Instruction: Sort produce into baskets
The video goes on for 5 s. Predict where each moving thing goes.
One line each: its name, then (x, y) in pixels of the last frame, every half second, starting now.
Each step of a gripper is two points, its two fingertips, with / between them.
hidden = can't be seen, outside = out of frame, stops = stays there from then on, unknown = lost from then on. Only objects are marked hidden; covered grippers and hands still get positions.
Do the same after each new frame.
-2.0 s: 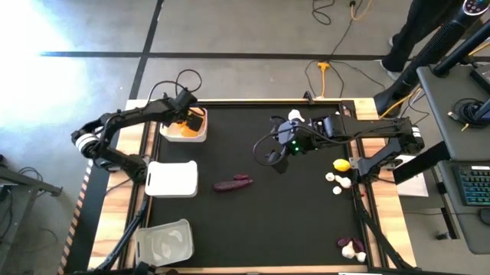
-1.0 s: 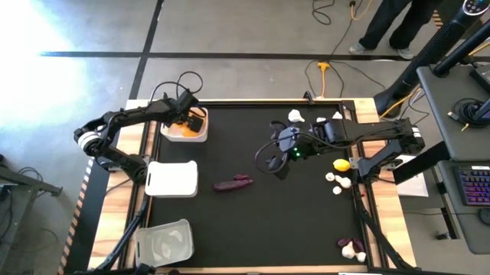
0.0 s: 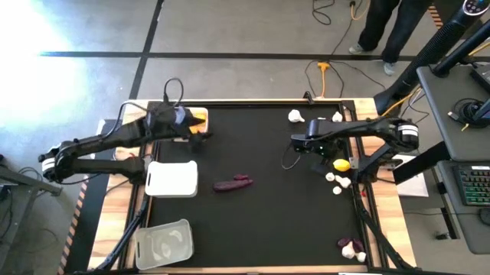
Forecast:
yellow lemon: (341, 165) (341, 165) (331, 162) (279, 145) (257, 144) (246, 144) (243, 144) (243, 144) (243, 144) (241, 143) (224, 135)
left gripper: (214, 134)/(206, 120) (217, 146)/(213, 133) (215, 144)/(210, 130) (202, 141)/(198, 125) (194, 145)/(189, 131) (206, 147)/(199, 133) (227, 148)/(221, 133) (241, 149)/(235, 135) (245, 151)/(242, 137) (243, 148)/(240, 138) (226, 140)/(223, 130)
right gripper: (325, 165)/(325, 150) (338, 171)/(339, 156) (329, 168)/(332, 156) (277, 150)/(281, 140) (255, 149)/(259, 139) (249, 146)/(254, 134) (258, 144)/(262, 129) (279, 147)/(280, 133) stops

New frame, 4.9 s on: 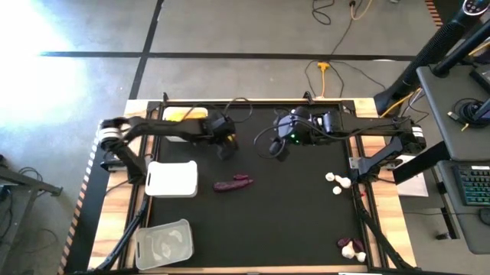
yellow lemon: (229, 137) (204, 127) (186, 122) stops
long purple eggplant: (232, 185) (232, 185) (232, 185) (232, 185) (232, 185) (232, 185) (232, 185) (232, 185) (232, 185) (220, 179) (196, 171)
left gripper: (231, 142)/(228, 131) (206, 133)/(202, 122) (189, 127)/(184, 117) (185, 128)/(180, 117) (190, 134)/(185, 122) (213, 164)/(210, 150) (215, 190)/(217, 176) (226, 192)/(226, 178) (230, 190)/(228, 180) (219, 184)/(218, 176) (195, 175)/(194, 167)
right gripper: (279, 149)/(279, 134) (275, 148)/(274, 133) (272, 150)/(271, 136) (272, 158)/(271, 144) (268, 163)/(265, 149) (252, 169)/(249, 155) (245, 171)/(242, 158) (251, 167)/(248, 154) (260, 162)/(257, 149) stops

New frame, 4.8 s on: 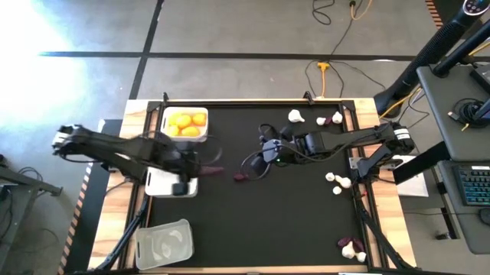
long purple eggplant: (204, 171) (183, 170) (176, 175) stops
small purple eggplant: (240, 177) (240, 177) (240, 177) (240, 177) (240, 177) (240, 177) (240, 177) (230, 172) (215, 177) (200, 183) (185, 188)
left gripper: (202, 176)/(201, 167) (185, 174)/(183, 166) (178, 180)/(175, 171) (191, 178)/(190, 164) (221, 178)/(221, 163) (238, 183)/(238, 170) (240, 181)/(240, 173) (230, 176)/(230, 168) (220, 172)/(220, 163) (210, 168)/(209, 158) (199, 163)/(198, 153)
right gripper: (260, 159)/(257, 146) (260, 157)/(257, 144) (260, 157)/(257, 144) (260, 157)/(257, 144) (263, 164)/(260, 151) (265, 170)/(262, 157) (265, 169)/(262, 156) (264, 167)/(261, 154) (276, 185)/(271, 174) (287, 204)/(280, 194) (299, 223)/(289, 214)

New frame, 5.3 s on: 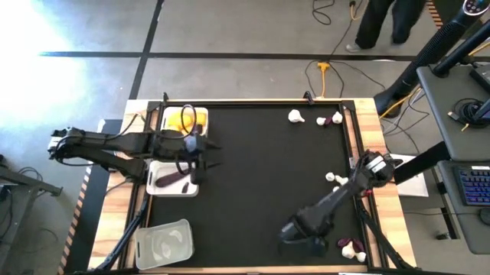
small purple eggplant: (345, 242) (345, 242) (344, 241) (334, 227) hidden hidden hidden hidden (258, 170) stops
left gripper: (222, 163)/(222, 148) (236, 173)/(236, 158) (238, 172)/(238, 157) (234, 170)/(235, 155) (222, 170)/(222, 156) (216, 174)/(215, 160) (227, 175)/(226, 161) (245, 177)/(244, 163) (258, 177)/(256, 164) stops
right gripper: (326, 238)/(318, 228) (342, 249)/(339, 235) (345, 246)/(341, 238) (334, 231)/(331, 223) (280, 198)/(277, 191) (254, 179)/(252, 172) (255, 176)/(253, 165) (269, 175)/(266, 162) (279, 174)/(275, 161) stops

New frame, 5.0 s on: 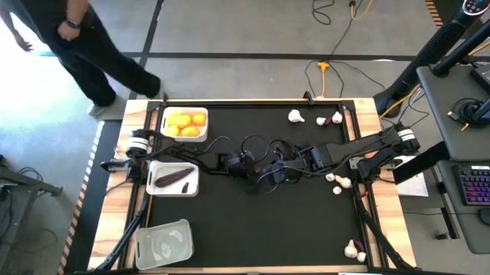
small purple eggplant: (256, 170) (217, 164) (183, 174) (182, 180) stops
small white garlic bulb: (361, 257) (361, 257) (361, 257) (361, 257) (361, 257) (361, 257) (362, 258) (362, 260) (362, 267) stops
left gripper: (257, 174)/(256, 167) (218, 168)/(218, 160) (185, 178)/(182, 170) (186, 181)/(182, 172) (203, 169)/(200, 158) (216, 160)/(215, 148) (219, 161)/(218, 150) stops
right gripper: (278, 175)/(274, 162) (278, 175)/(274, 162) (270, 170)/(267, 157) (272, 170)/(268, 157) (295, 200)/(289, 189) (320, 227)/(314, 218) (338, 237)/(340, 230) (353, 246)/(361, 239) (354, 244)/(361, 240) (346, 236)/(351, 231) (314, 209)/(312, 203)

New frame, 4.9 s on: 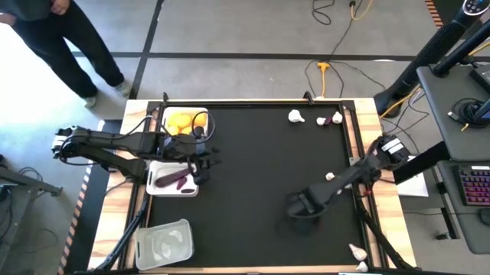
small purple eggplant: hidden hidden hidden hidden hidden (262, 181) (242, 174) (199, 172) (187, 176) stops
left gripper: (222, 162)/(220, 150) (222, 166)/(220, 153) (222, 170)/(220, 157) (242, 181)/(242, 168) (260, 184)/(262, 171) (260, 184)/(262, 175) (241, 177)/(242, 170) (198, 176)/(198, 168) (186, 180)/(187, 172) (189, 179)/(188, 168) (197, 176)/(196, 166)
right gripper: (319, 212)/(318, 205) (291, 198)/(289, 191) (263, 183)/(261, 176) (267, 185)/(263, 173) (274, 190)/(269, 178) (279, 194)/(274, 182) (278, 192)/(273, 180) (267, 178)/(263, 165) (279, 155)/(277, 142) (305, 130)/(309, 119) (319, 126)/(326, 117)

